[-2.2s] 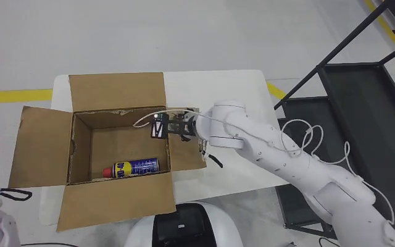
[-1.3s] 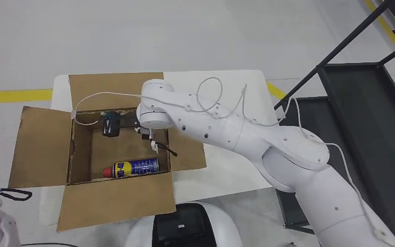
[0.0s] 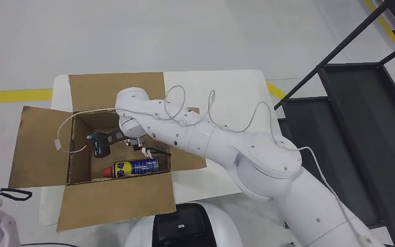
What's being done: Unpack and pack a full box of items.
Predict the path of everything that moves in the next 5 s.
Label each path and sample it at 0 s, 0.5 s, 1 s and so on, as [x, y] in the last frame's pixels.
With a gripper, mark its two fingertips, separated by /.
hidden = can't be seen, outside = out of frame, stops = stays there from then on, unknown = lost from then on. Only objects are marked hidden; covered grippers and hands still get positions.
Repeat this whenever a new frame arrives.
robot's right gripper: [136, 149]/[132, 136] [138, 150]/[136, 138] [141, 148]/[139, 136] [144, 149]/[142, 138] [147, 152]/[145, 134] [131, 148]/[126, 127] [145, 148]/[141, 132] [141, 150]/[138, 137] [142, 148]/[141, 141] [142, 145]/[141, 138] [109, 130]/[104, 115]

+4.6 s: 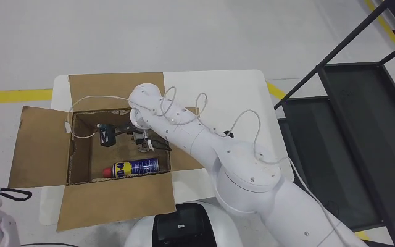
robot's right gripper: [135, 144]/[134, 137] [110, 128]/[104, 111] [115, 130]/[104, 94] [137, 123]/[139, 74] [156, 118]/[172, 72] [156, 118]/[172, 72] [179, 110]/[203, 72] [199, 113]/[226, 84] [206, 112]/[234, 86] [210, 115]/[237, 91] [222, 127]/[248, 107]

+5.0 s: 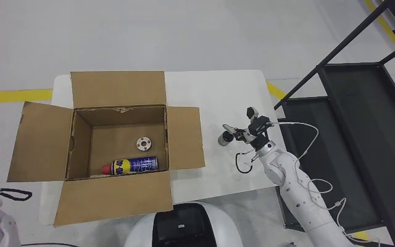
metal cylindrical sleeve: [225, 138] [225, 138] [225, 138] [225, 138] [226, 136] [224, 130] [220, 122] [189, 137] [143, 148] [115, 135] [112, 126]
robot's right gripper: [222, 127]/[248, 107] [216, 142]/[237, 121] [215, 145]/[234, 123] [214, 147]/[232, 125] [214, 146]/[230, 126] [213, 135]/[219, 126] [207, 126]/[215, 114] [175, 146]/[182, 129] [133, 159]/[137, 140] [108, 149]/[111, 130] [102, 138]/[107, 120]

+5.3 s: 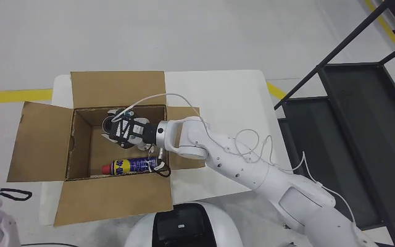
cardboard box: [117, 143] [117, 145] [115, 148] [114, 151] [113, 155] [112, 158] stops
WD-40 spray can: [130, 166] [129, 168] [128, 172] [127, 175] [126, 179] [125, 183] stops
round metal flange: [144, 143] [144, 145] [143, 149] [143, 153] [143, 156] [143, 160] stops
metal cylindrical sleeve: [112, 126] [110, 129] [109, 132] [108, 136] [106, 139] [105, 143] [105, 145] [106, 146] [100, 150] [98, 156] [98, 156]
robot's right gripper: [102, 138]/[107, 120] [89, 136]/[95, 121] [96, 141]/[101, 128] [97, 154]/[100, 140] [96, 156]/[100, 142] [95, 153]/[98, 140] [96, 155]/[99, 142] [99, 158]/[103, 142] [102, 163]/[107, 137] [105, 162]/[108, 146] [105, 153]/[105, 153]

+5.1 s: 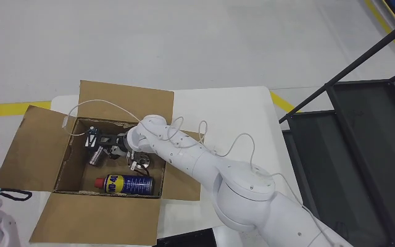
cardboard box: [112, 159] [112, 159] [112, 153] [112, 146] [113, 127] stops
WD-40 spray can: [125, 184] [125, 184] [125, 178] [125, 172] [125, 154] stops
round metal flange: [143, 161] [143, 161] [142, 156] [142, 151] hidden [141, 134] stops
metal cylindrical sleeve: [98, 156] [104, 159] [110, 156] [115, 152] [117, 136] stops
robot's right gripper: [103, 153]/[104, 151] [84, 156]/[86, 141] [78, 157]/[78, 132] [87, 157]/[85, 120] [105, 156]/[113, 107] [121, 141]/[139, 100] [151, 134]/[175, 108] [173, 121]/[191, 109] [178, 120]/[198, 109] [190, 129]/[209, 119] [183, 130]/[193, 134]

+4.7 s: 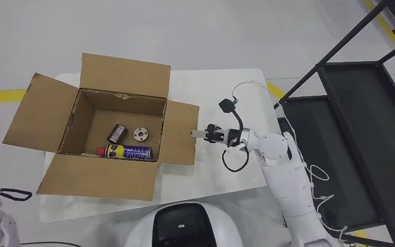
robot's left gripper: outside outside outside outside outside outside [21, 128]/outside [54, 134]/[23, 128] [73, 139]/[61, 124] [76, 137]/[67, 121] [74, 137]/[63, 121]
robot's right gripper: [191, 133]/[205, 130] [183, 132]/[189, 136] [189, 136]/[189, 136] [203, 134]/[203, 134] [190, 133]/[190, 133] [155, 144]/[155, 144] [155, 136]/[159, 132] [168, 127]/[172, 122] [200, 110]/[209, 109] [194, 116]/[206, 119] [190, 125]/[194, 126]

